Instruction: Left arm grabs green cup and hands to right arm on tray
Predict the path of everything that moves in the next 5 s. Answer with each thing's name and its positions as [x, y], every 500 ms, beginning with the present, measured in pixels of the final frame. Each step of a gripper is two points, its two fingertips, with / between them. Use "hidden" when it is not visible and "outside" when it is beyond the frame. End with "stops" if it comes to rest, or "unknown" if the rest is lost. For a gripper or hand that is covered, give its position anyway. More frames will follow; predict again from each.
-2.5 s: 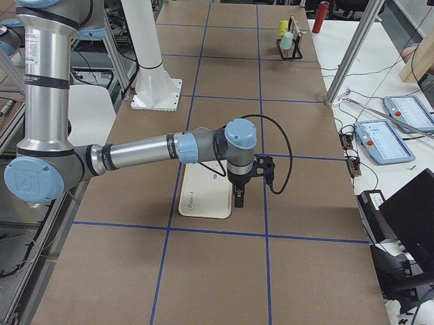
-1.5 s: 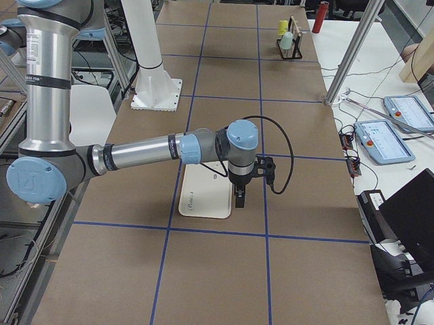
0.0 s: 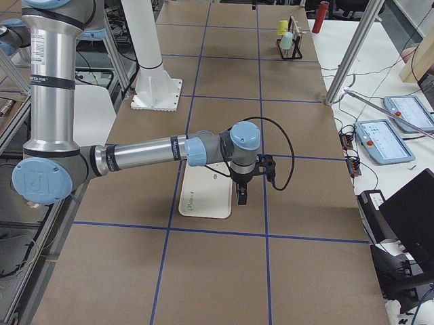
pale green cup: [286, 41] [286, 41] [286, 41] [286, 41] [286, 41] [286, 41] [285, 37] [284, 29] [282, 22] [277, 21] [268, 28]
robot's left gripper: [255, 5]/[253, 11] [267, 19]/[265, 27] [278, 29]/[277, 38] [282, 32]/[281, 41] [283, 33]/[282, 43] [285, 34]/[284, 43] [286, 35]/[285, 44] [287, 36]/[287, 42] [287, 21]/[288, 28] [274, 9]/[274, 15] [263, 18]/[265, 21]
robot's right gripper: [239, 181]/[241, 202] [238, 180]/[240, 201] [237, 181]/[240, 201] [236, 181]/[239, 202] [236, 181]/[239, 202] [236, 182]/[238, 202] [235, 182]/[238, 203] [236, 182]/[239, 202] [236, 181]/[240, 201] [239, 177]/[244, 198] [243, 161]/[249, 181]

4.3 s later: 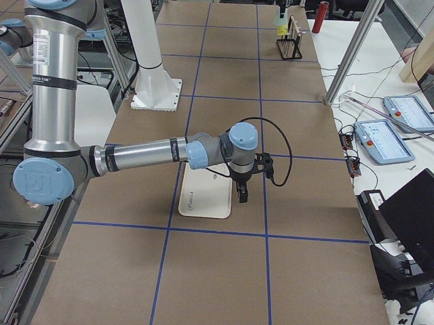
pale green cup: [281, 18] [272, 25] [263, 32] [254, 37] [246, 37] [237, 32] [228, 27] [224, 25] [223, 25] [221, 27] [220, 29]
robot's left gripper: [280, 13]/[280, 19] [267, 12]/[269, 16] [258, 27]/[262, 29] [253, 39]/[258, 37] [242, 38]/[247, 32] [231, 32]/[238, 23] [224, 29]/[231, 19] [222, 28]/[230, 17] [219, 29]/[228, 19] [217, 30]/[226, 19] [216, 32]/[225, 21]
robot's right gripper: [238, 179]/[242, 200] [241, 172]/[247, 192] [248, 140]/[252, 159] [249, 109]/[249, 128] [242, 85]/[241, 104] [234, 61]/[231, 82] [225, 46]/[220, 65] [222, 38]/[217, 56] [219, 35]/[214, 52] stops

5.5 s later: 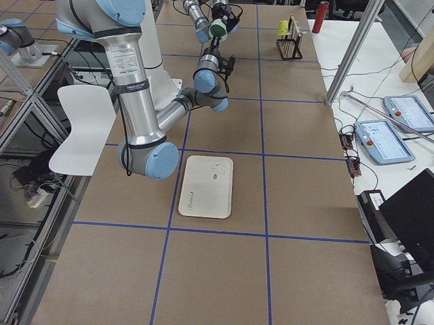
pale green cup: [218, 30] [219, 32] [220, 34] [224, 43] [239, 76] [233, 109] [224, 142] [218, 160] [214, 170] [210, 178] [209, 180]
robot's left gripper: [214, 34]/[223, 23] [212, 36]/[221, 26] [212, 36]/[224, 22] [219, 34]/[231, 21] [227, 38]/[236, 26] [238, 40]/[245, 32] [242, 42]/[248, 37] stops
robot's right gripper: [218, 35]/[215, 46] [216, 38]/[216, 40] [216, 38]/[216, 39] [223, 50]/[223, 51] [239, 84]/[239, 84] [246, 119]/[246, 120] [225, 152]/[225, 153] [214, 173]/[214, 174] [210, 181]/[210, 182] [209, 186]/[209, 187] [209, 185]/[209, 189]

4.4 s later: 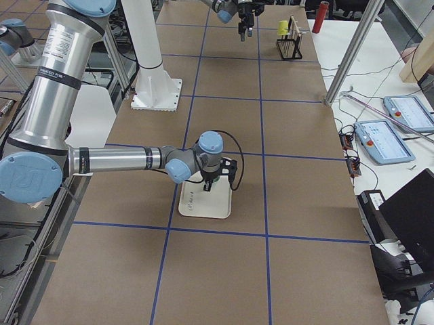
robot's left gripper: [242, 42]/[249, 37] [242, 42]/[249, 38] [245, 39]/[251, 34] [255, 28]/[259, 26] [256, 12]/[255, 15] [250, 1]/[248, 7] outside stops
robot's right gripper: [209, 186]/[209, 187] [209, 187]/[209, 190] [216, 168]/[213, 183] [227, 164]/[225, 185] [236, 167]/[237, 189] [238, 167]/[239, 188] [233, 168]/[236, 188] [235, 167]/[237, 187] stops

